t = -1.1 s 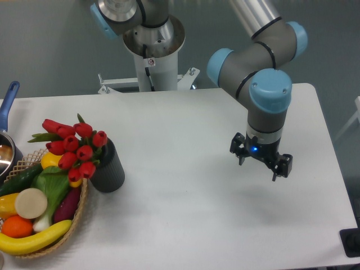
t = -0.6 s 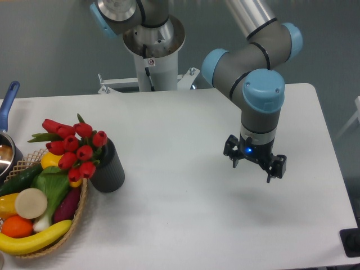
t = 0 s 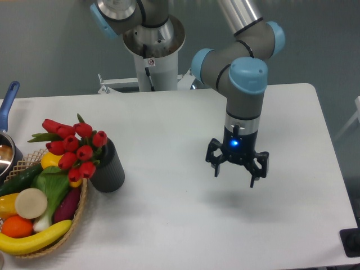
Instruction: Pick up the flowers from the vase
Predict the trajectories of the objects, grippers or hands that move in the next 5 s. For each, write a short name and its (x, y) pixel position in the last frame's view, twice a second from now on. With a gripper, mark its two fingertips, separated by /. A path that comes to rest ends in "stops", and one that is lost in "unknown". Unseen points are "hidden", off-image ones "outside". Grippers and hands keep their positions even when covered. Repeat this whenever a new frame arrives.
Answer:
red tulip bouquet: (74, 148) (74, 148) (74, 148) (74, 148) (74, 148) (74, 148) (74, 148) (73, 148) (72, 146) (70, 137) (74, 121)
gripper: (252, 183)/(219, 174) (240, 186)/(206, 175) (195, 178)/(162, 161) (149, 147)/(121, 128) (125, 150)/(101, 126) (116, 157)/(94, 132) (103, 157)/(83, 131) (91, 153)/(85, 145) (89, 149)/(87, 146) (86, 143)/(84, 140) (81, 125)/(78, 122)

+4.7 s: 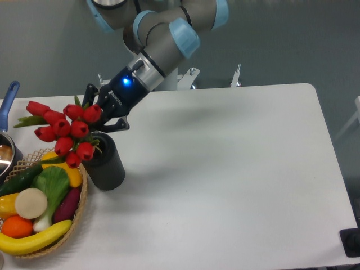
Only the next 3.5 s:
red tulip bouquet: (68, 130) (79, 114) (89, 98) (122, 101) (161, 109) (202, 145) (237, 187) (232, 206)
gripper: (80, 135)/(77, 132) (83, 120)/(80, 116) (95, 105)/(91, 102) (116, 99)/(112, 95) (160, 107)/(156, 103) (213, 156)/(212, 155) (244, 171)/(239, 170) (242, 185)/(237, 183)

